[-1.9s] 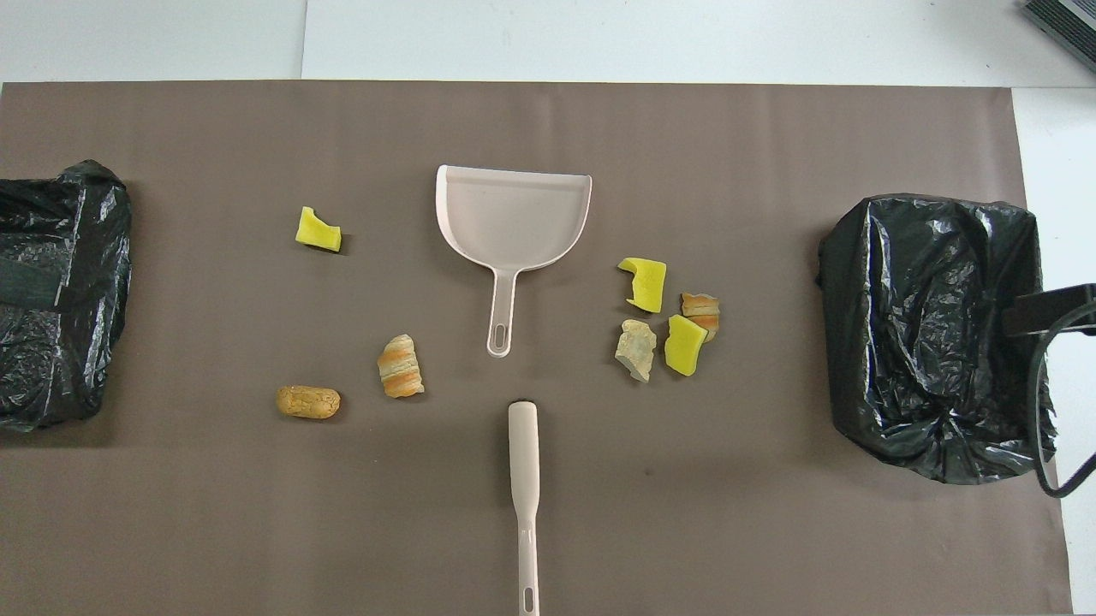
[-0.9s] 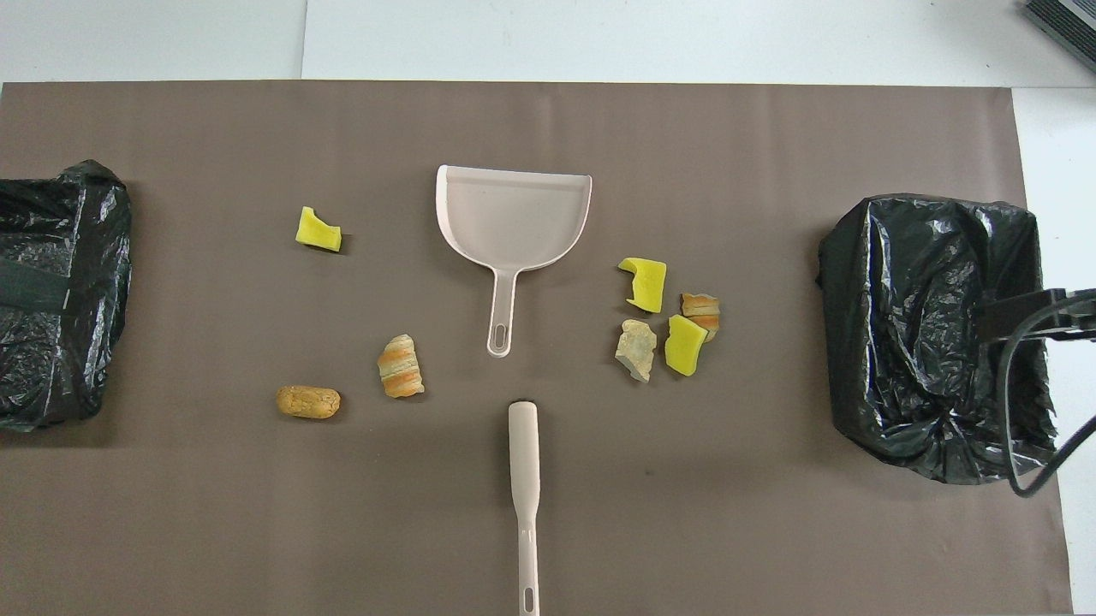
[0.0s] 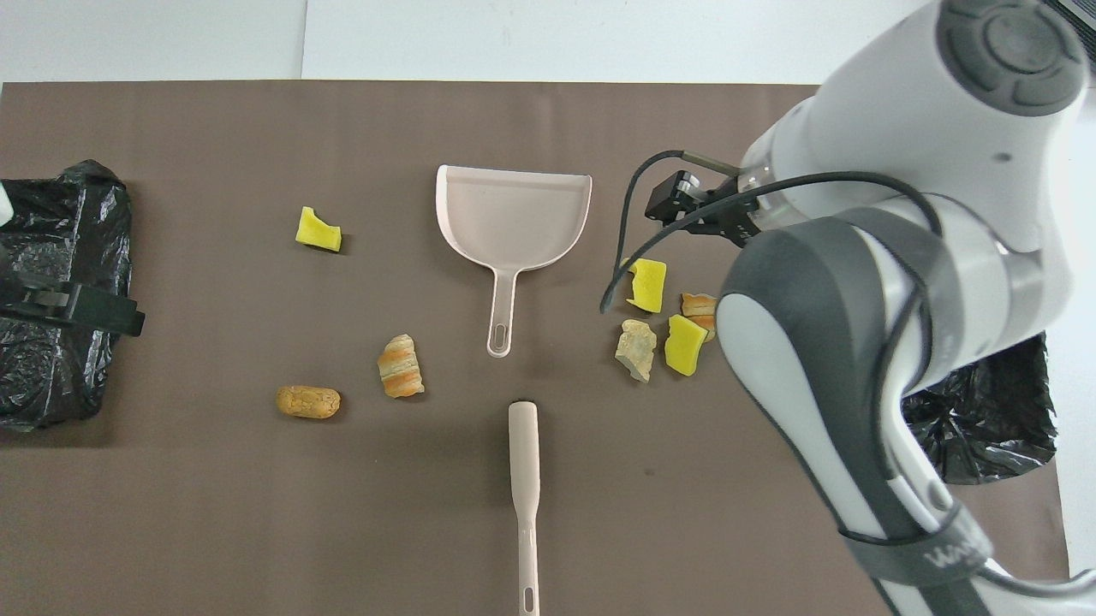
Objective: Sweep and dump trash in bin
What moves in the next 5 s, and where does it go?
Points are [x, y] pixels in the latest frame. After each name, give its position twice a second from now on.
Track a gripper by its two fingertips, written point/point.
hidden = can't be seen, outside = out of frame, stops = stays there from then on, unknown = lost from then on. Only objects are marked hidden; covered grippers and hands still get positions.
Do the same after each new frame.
pale pink dustpan: [512, 226] [512, 226] [512, 226] [512, 226] [512, 227] [514, 222] [538, 205] [590, 183] [614, 216] [618, 229] [591, 268]
pale pink hand brush: [524, 500] [524, 500] [524, 500] [524, 500] [524, 500] [524, 500] [524, 500] [524, 500] [528, 504] [469, 470] [384, 426]
striped croissant piece: [399, 368] [399, 368] [399, 368] [399, 368] [399, 368] [399, 368] [399, 368] [399, 368] [399, 368] [399, 368] [378, 354]
robot's left gripper: [129, 322]/[32, 309] [298, 343]/[221, 328] [364, 368]/[298, 356] [347, 394]/[281, 384] [397, 457]/[332, 444] [515, 539]/[446, 528] [566, 571]/[500, 557] [548, 572]/[499, 562] [529, 573]/[510, 569] [471, 549]/[450, 546] [384, 495]/[363, 493]
robot's right gripper: [746, 261]/[669, 230] [598, 283]/[527, 260] [561, 311]/[494, 309] [554, 307]/[488, 308] [540, 310]/[481, 312] [522, 310]/[501, 311] [554, 270]/[532, 273] [667, 258]/[647, 269] [712, 263]/[700, 282] [724, 266]/[713, 286] [685, 294]/[679, 315]

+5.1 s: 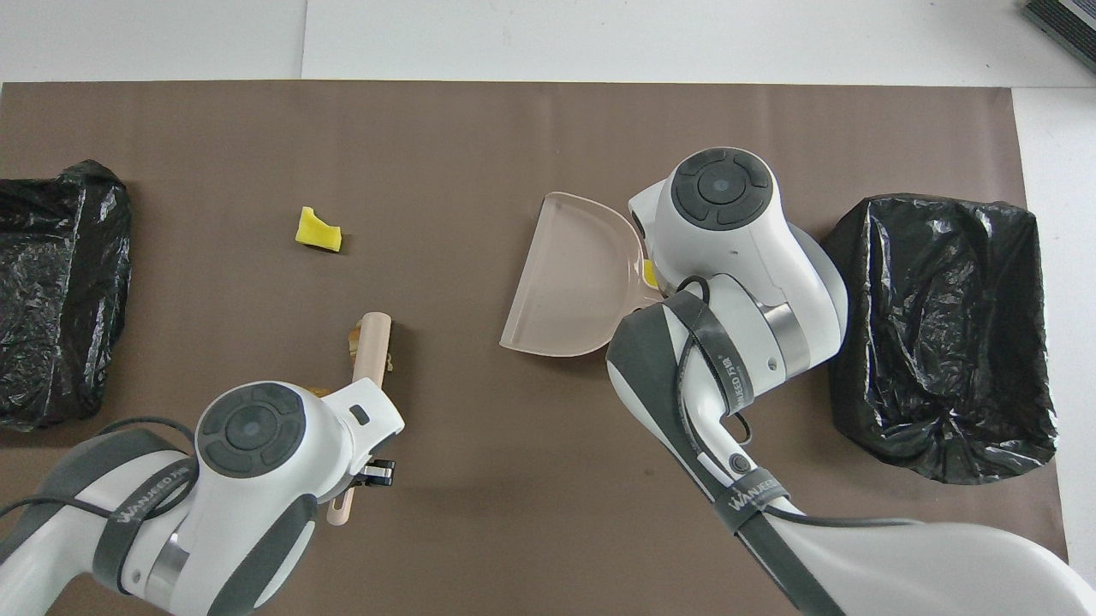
pale pink dustpan: [581, 282] [551, 303] [512, 328] [496, 341] [497, 342] [497, 342] [497, 342] [497, 342] [489, 355] stops
pale pink hand brush: [358, 412] [305, 361] [251, 420] [262, 428] [336, 378] [420, 368] [408, 315] [309, 262] [250, 239] [259, 252] [327, 302]
small yellow sponge piece: [317, 231] [317, 231] [317, 231] [317, 231] [317, 231] [318, 228] [318, 228] [318, 228] [318, 228] [326, 233] [386, 287]
striped croissant piece: [370, 349] [305, 298] [306, 299] [307, 299] [322, 282] [344, 265] [344, 265] [344, 265] [344, 265] [349, 271] [377, 323]
brown bread roll: [308, 402] [308, 402] [308, 402] [319, 400] [370, 371] hidden [459, 388] [459, 385] [453, 400] stops
robot's left gripper: [357, 473]/[336, 472] [305, 427]/[283, 427] [256, 477]/[233, 483] [279, 488]/[259, 499] [376, 424]/[359, 435] [446, 425]/[427, 431] [424, 380]/[403, 382] [295, 332]/[275, 329] [221, 295]/[200, 289] [228, 308]/[211, 300] [290, 357]/[275, 347]
robot's right gripper: [687, 296]/[681, 317] [651, 309]/[646, 330] [599, 333]/[595, 354] [592, 347]/[588, 368] [592, 347]/[588, 368] [592, 347]/[589, 368] [592, 347]/[589, 368] [592, 347]/[588, 368] [587, 359]/[583, 380] stops

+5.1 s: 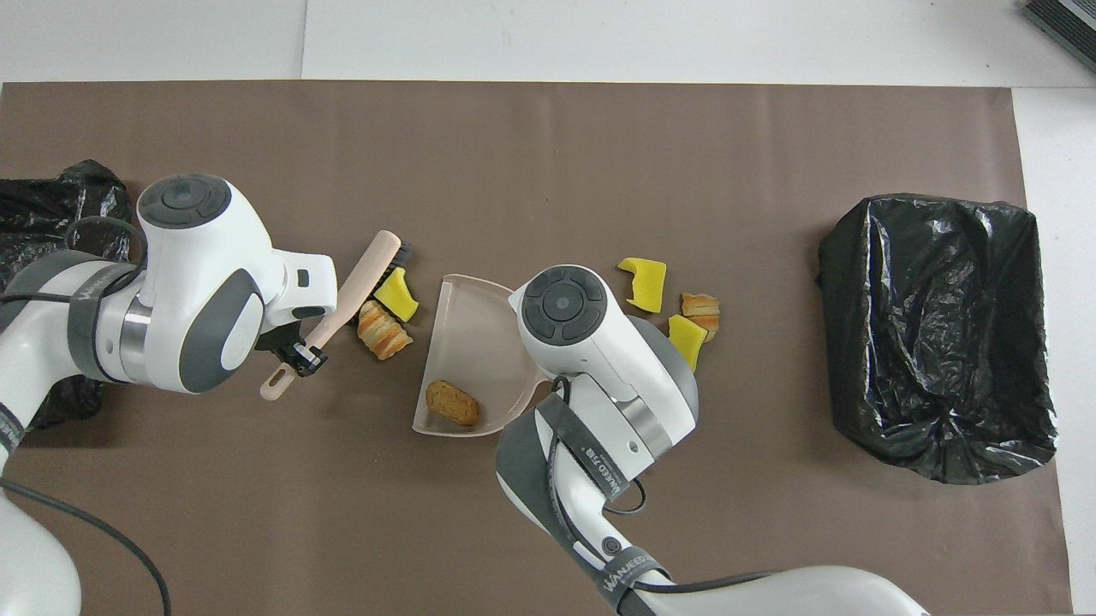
pale pink dustpan: [488, 359] [488, 361] [488, 361] [488, 361] [488, 361] [488, 361] [488, 362] [488, 363] [488, 363] [516, 326] [556, 274]
pale pink hand brush: [337, 310] [415, 343] [417, 341] [355, 376] [383, 396] [439, 402] [447, 444] [452, 505] hidden hidden [431, 536]
small yellow sponge piece: [396, 296] [468, 315] [468, 307] [400, 335] [421, 346] [478, 345] [485, 340] [449, 367] [437, 378] [462, 336] [497, 277]
striped croissant piece: [382, 332] [424, 376] [427, 377] [422, 382] [436, 383] [484, 380] [499, 376] [498, 371] [498, 370] [525, 335] [562, 286]
brown bread roll: [452, 404] [454, 409] [454, 409] [456, 410] [460, 416] [479, 416] [489, 412] [490, 411] [490, 411] [513, 376] [545, 329]
robot's left gripper: [305, 368]/[291, 358] [403, 407]/[386, 401] [414, 404]/[395, 401] [359, 443]/[338, 444] [380, 466]/[360, 467] [461, 465]/[442, 466] [455, 506]/[435, 506] [448, 588]/[427, 586] outside outside outside
robot's right gripper: [587, 365]/[583, 386] [588, 366]/[584, 387] [588, 366]/[584, 387] [588, 367]/[584, 387] [588, 367]/[584, 387] [588, 367]/[584, 387] [589, 367]/[585, 388] [589, 367]/[585, 388] [589, 367]/[585, 388] [604, 357]/[599, 378] [658, 309]/[650, 330]

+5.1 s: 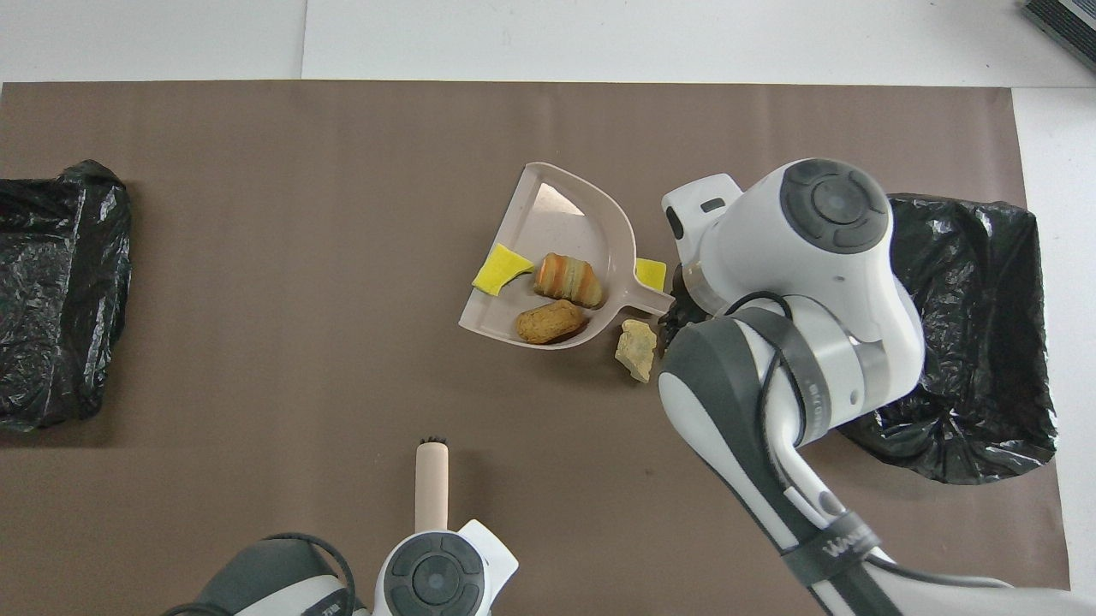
pale pink dustpan: [562, 267] [733, 231] [921, 277] [1038, 309] [1057, 325] [1062, 326] [1071, 325] [1056, 279] [957, 217] [797, 186] [655, 199]
pale pink hand brush: [431, 536] [469, 536] stops
small yellow sponge piece: [502, 269] [675, 228] [873, 268] [993, 303] [1010, 330] [974, 335] [976, 329] [976, 329] [976, 329] [976, 329] hidden
striped croissant piece: [567, 279] [735, 248] [933, 291] [1052, 317] [1065, 321] [1011, 318] [925, 306] [913, 305] [913, 305] [913, 305] hidden
brown bread roll: [550, 322] [723, 293] [925, 339] [1050, 370] [1071, 379] [1014, 375] [960, 369] [952, 368] [952, 368] hidden hidden
robot's left gripper: outside outside outside [476, 614]/[456, 613] [489, 572]/[421, 573] [413, 440]/[332, 442] [296, 353]/[201, 340] [151, 319]/[45, 313] [85, 294]/outside [80, 296]/outside [76, 310]/outside
robot's right gripper: [674, 300]/[666, 322] [846, 274]/[840, 297] [1052, 318]/[1050, 341] outside outside outside outside outside outside [892, 273]/[868, 292] [696, 304]/[671, 311]

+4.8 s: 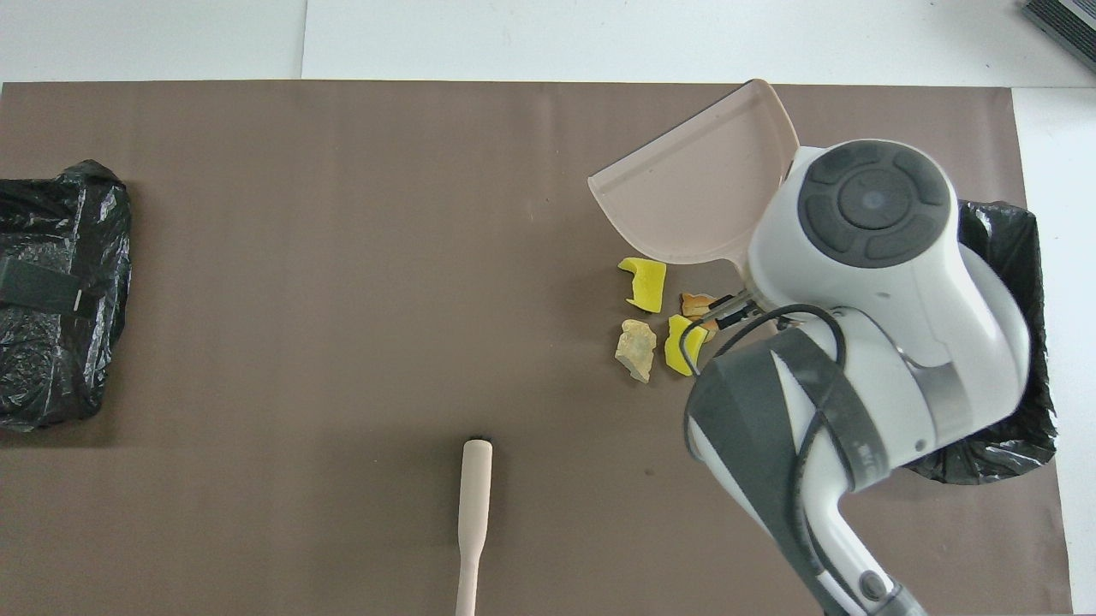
pale pink dustpan: [711, 188] [581, 214] [510, 217] [469, 226] stops
pale pink hand brush: [473, 530] [473, 530] [473, 530] [473, 530] [473, 530] hidden [473, 530] [473, 530] [473, 530] [474, 523] [523, 495]
robot's left gripper: [82, 306]/outside [75, 313]/outside [68, 313]/outside [64, 313]/outside [59, 313]/outside [137, 288]/[38, 274] [337, 220]/[255, 217] [486, 264]/[418, 261] [499, 306]/[439, 301] [488, 299]/[441, 295] [454, 302]/[433, 298]
robot's right gripper: [778, 290]/[753, 303] [602, 312]/[577, 314] [496, 315]/[474, 313] [476, 326]/[455, 325] [522, 344]/[459, 342] [533, 438]/[459, 445] [513, 573]/[444, 574] [510, 606]/[443, 604] outside [474, 602]/[456, 601] [517, 578]/[498, 576]

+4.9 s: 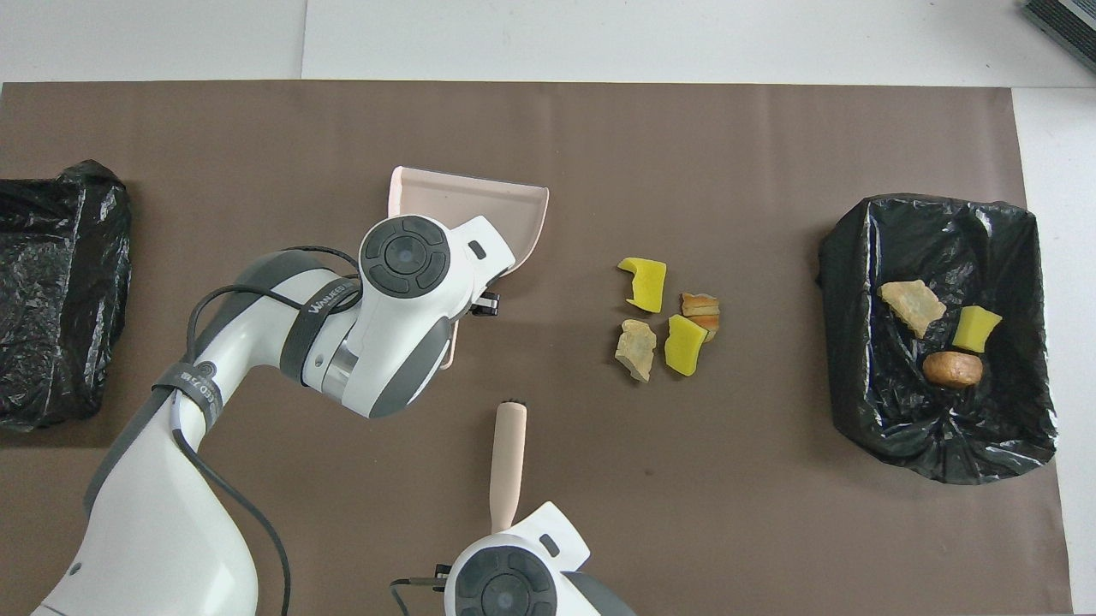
pale pink dustpan: [468, 233] [445, 228] [437, 284] [446, 300] [454, 315] [453, 338] [450, 352] [454, 348] [455, 338] stops
pale pink hand brush: [504, 503] [639, 445] [757, 361] [738, 369] [661, 387] [579, 405] [531, 412] [628, 365] [690, 302] [638, 320] [551, 361]
notched yellow sponge piece: [646, 282] [646, 282] [646, 282] [643, 282] [628, 279] [621, 277] [620, 277] [620, 277] [620, 277] [589, 299] [497, 339]
yellow sponge chunk: [683, 344] [683, 344] [683, 344] [675, 345] [619, 354] [544, 366] [490, 376] [485, 372] [486, 362] [481, 358] [449, 351]
pale bread piece: [635, 349] [635, 349] [635, 349] [629, 351] [583, 361] [518, 383] [473, 396] [472, 393] [476, 386] [473, 383] [454, 380]
small striped croissant piece: [700, 315] [700, 315] [700, 315] [692, 316] [629, 321] [553, 331] [499, 342] [496, 339] [497, 330] [490, 326] [452, 320]
robot's left gripper: [461, 304]/[441, 301] [408, 299]/[388, 287] [369, 319]/[359, 299] [370, 326]/[364, 305] [377, 331]/[372, 310] [368, 363]/[365, 342] stops
robot's right gripper: [503, 581]/[484, 579] [648, 527]/[627, 526] [790, 422]/[770, 427] [771, 428]/[752, 432] [680, 453]/[663, 454] [576, 464]/[559, 464] [529, 476]/[511, 476] [651, 448]/[632, 451] [748, 336]/[731, 343] [675, 366]/[659, 371] [567, 425]/[551, 429]

